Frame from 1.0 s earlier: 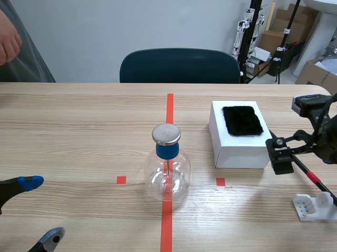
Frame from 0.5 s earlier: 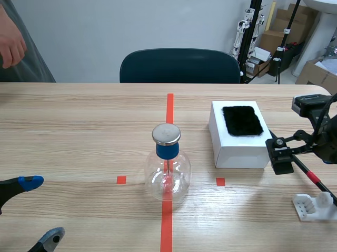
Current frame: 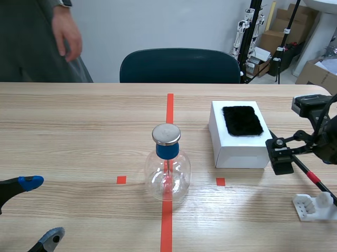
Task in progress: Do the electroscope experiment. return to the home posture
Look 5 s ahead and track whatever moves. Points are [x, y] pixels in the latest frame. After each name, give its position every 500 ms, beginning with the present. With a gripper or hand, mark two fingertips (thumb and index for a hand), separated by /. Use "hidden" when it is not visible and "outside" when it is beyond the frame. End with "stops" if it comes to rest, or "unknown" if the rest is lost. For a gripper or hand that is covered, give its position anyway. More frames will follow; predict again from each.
hand of person in grey-green trousers on the left: outside [3, 56]/[6, 70] [48, 53]/[49, 62] [107, 41]/[106, 48] [106, 38]/[106, 44] [112, 38]/[112, 44] [113, 37]/[113, 44] [112, 37]/[112, 44] [99, 40]/[99, 46] [59, 48]/[58, 54] outside
hand of person in grey-green trousers, with wristwatch on the right: [62, 55]/[67, 61] [150, 34]/[152, 38] [171, 33]/[173, 38] [214, 34]/[214, 38] [196, 37]/[196, 43] [207, 40]/[207, 45] [209, 41]/[209, 45] [207, 42]/[206, 46] [202, 43]/[203, 48] [174, 44]/[178, 48] [103, 35]/[107, 40]
robot's left gripper: [40, 190]/[56, 235] [39, 189]/[55, 235] [21, 174]/[23, 208] [58, 172]/[59, 180] [82, 134]/[95, 172] [81, 138]/[104, 184] [67, 124]/[91, 164] [61, 149]/[88, 188] [42, 141]/[71, 181] [33, 132]/[64, 173] [32, 132]/[63, 173]
robot's right gripper: [279, 163]/[329, 160] [281, 159]/[332, 146] [279, 161]/[332, 137] [238, 171]/[285, 128] [233, 198]/[279, 136] [244, 210]/[287, 148] [245, 208]/[290, 147] [245, 209]/[289, 148] [244, 198]/[288, 138] [245, 203]/[288, 145] [246, 209]/[288, 151]

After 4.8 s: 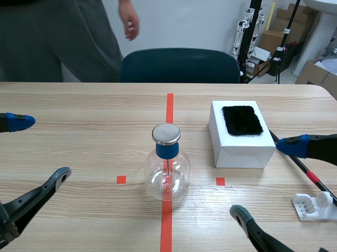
hand of person in grey-green trousers, with wristwatch on the right: [127, 36]/[130, 40] [67, 35]/[71, 41] [76, 39]/[79, 44] [91, 40]/[93, 45] [87, 40]/[89, 46] [80, 40]/[82, 45] [73, 39]/[76, 45] [65, 40]/[69, 45] [59, 40]/[63, 45] [53, 39]/[57, 45] [51, 40]/[56, 45]
hand of person in dark trousers: outside outside outside outside [315, 16]/[295, 23] [302, 32]/[293, 42] [285, 53]/[289, 66] [284, 43]/[291, 54] [292, 38]/[299, 48] [308, 52]/[314, 64] [311, 52]/[317, 64]
robot's right gripper: [245, 203]/[288, 145] [246, 210]/[288, 153] stops

